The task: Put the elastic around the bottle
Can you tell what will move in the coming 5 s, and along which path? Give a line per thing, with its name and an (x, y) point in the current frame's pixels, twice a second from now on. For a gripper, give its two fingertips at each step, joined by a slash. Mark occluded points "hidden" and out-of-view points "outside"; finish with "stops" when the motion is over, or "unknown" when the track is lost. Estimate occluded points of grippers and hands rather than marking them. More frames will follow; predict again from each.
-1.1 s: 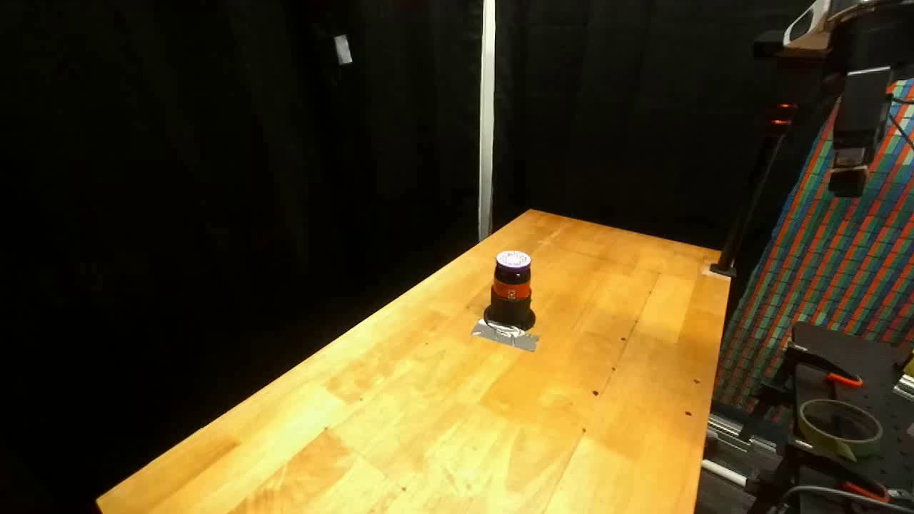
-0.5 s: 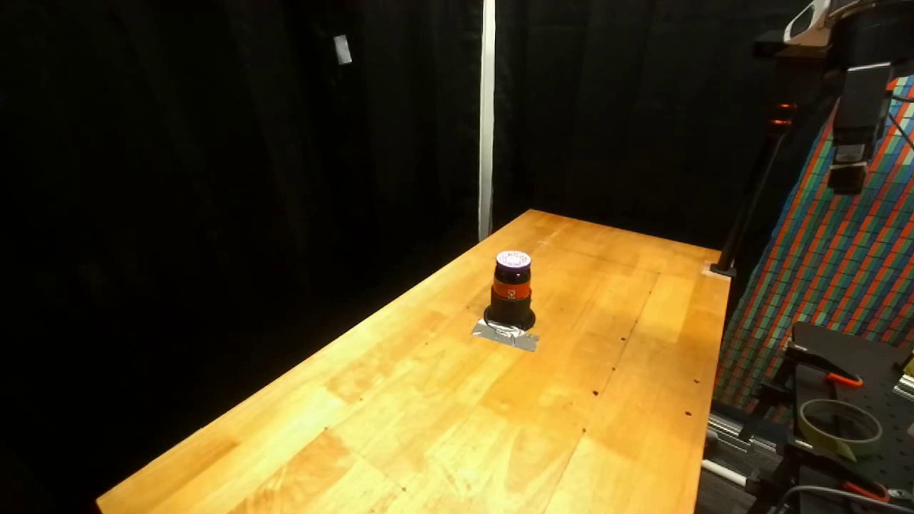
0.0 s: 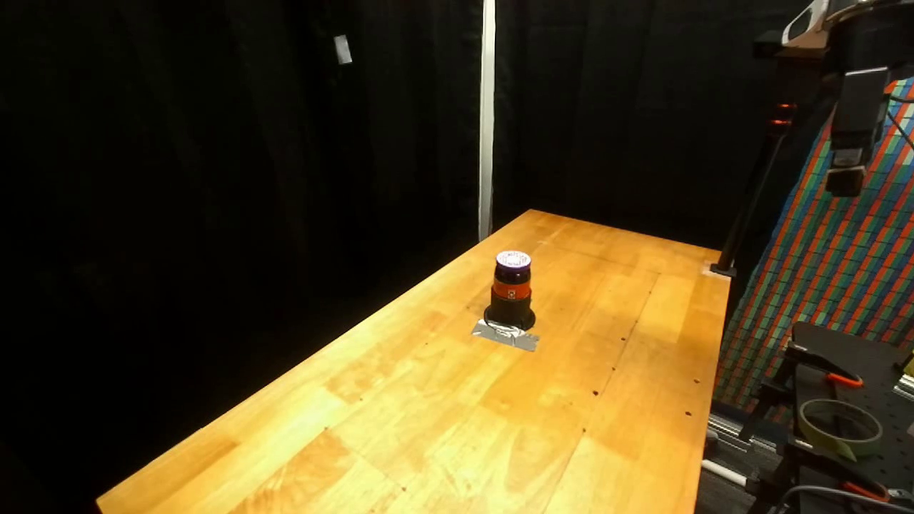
thin white elastic band: (845, 168) (688, 180) (575, 201) (518, 220) (507, 237) (507, 254) (509, 263) (512, 268) (517, 268) (524, 273) (524, 273)
gripper: (841, 195)/(835, 192) (695, 192)/(676, 197) (576, 203)/(550, 214) (531, 222)/(504, 234) (519, 237)/(491, 249) (520, 252)/(492, 264) (520, 263)/(491, 274) (526, 269)/(496, 280) (535, 269)/(505, 281) (552, 276)/(524, 289) (556, 281)/(536, 290)

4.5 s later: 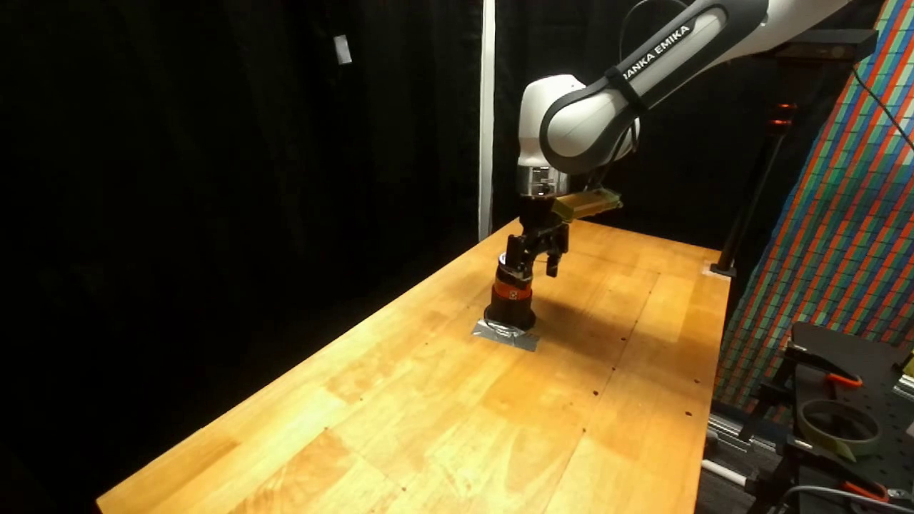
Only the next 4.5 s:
gripper: (551, 276)/(522, 289) (557, 281)/(536, 290) (552, 287)/(547, 289) (548, 288)/(547, 289) (547, 286)/(546, 287) (552, 278)/(551, 279) (554, 272)/(553, 272) (556, 265)/(555, 266) (560, 262)/(559, 262) (564, 264)/(559, 264)

